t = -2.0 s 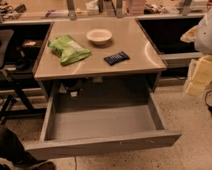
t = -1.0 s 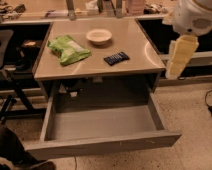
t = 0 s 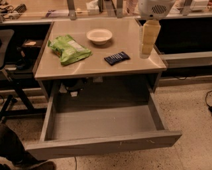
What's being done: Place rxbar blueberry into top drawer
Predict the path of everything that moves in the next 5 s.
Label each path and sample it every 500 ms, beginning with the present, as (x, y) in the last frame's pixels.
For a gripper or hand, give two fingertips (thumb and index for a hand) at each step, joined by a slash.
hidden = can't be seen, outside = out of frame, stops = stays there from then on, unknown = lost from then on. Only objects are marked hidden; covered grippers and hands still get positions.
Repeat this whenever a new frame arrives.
robot gripper: (144, 57)/(143, 48) (139, 56)/(138, 46) (137, 55)/(136, 45) (136, 56)/(136, 46) (134, 58)/(133, 47) (131, 60)/(130, 49) (127, 62)/(126, 50) (125, 64)/(124, 51) (124, 65)/(123, 52) (123, 66)/(122, 53) (124, 68)/(123, 54)
human hand: outside outside (4, 122)/(0, 124) (7, 121)/(1, 122) outside outside outside (3, 112)/(0, 116) (4, 114)/(0, 117) (4, 119)/(0, 122) (4, 124)/(0, 126)

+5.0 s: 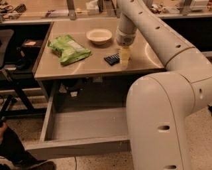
dark blue rxbar blueberry bar: (117, 58) (117, 58) (117, 58) (117, 60) (115, 63) (115, 63) (115, 61) (119, 61) (121, 65) (122, 67) (122, 74)
robot gripper: (124, 68)/(123, 54) (124, 68)/(123, 54) (124, 68)/(123, 55) (124, 69)/(122, 56) (123, 68)/(122, 60) (123, 68)/(122, 60) (122, 65)/(121, 58) (126, 65)/(125, 57) (128, 70)/(128, 61) (129, 72)/(129, 64) (130, 80)/(130, 71)

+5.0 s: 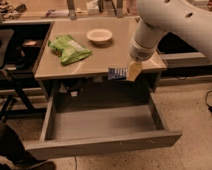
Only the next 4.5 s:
dark blue rxbar blueberry bar: (122, 74) (119, 84) (117, 92) (111, 103) (107, 109) (103, 112) (99, 113) (99, 113) (99, 113) (102, 114)
robot gripper: (130, 80)/(130, 71) (127, 90)/(126, 81) (125, 98)/(124, 89) (118, 109)/(118, 100) (114, 114)/(114, 106) (109, 118)/(109, 110) (105, 119)/(106, 111) (105, 119)/(105, 111) (104, 119)/(105, 111) (105, 118)/(106, 107)

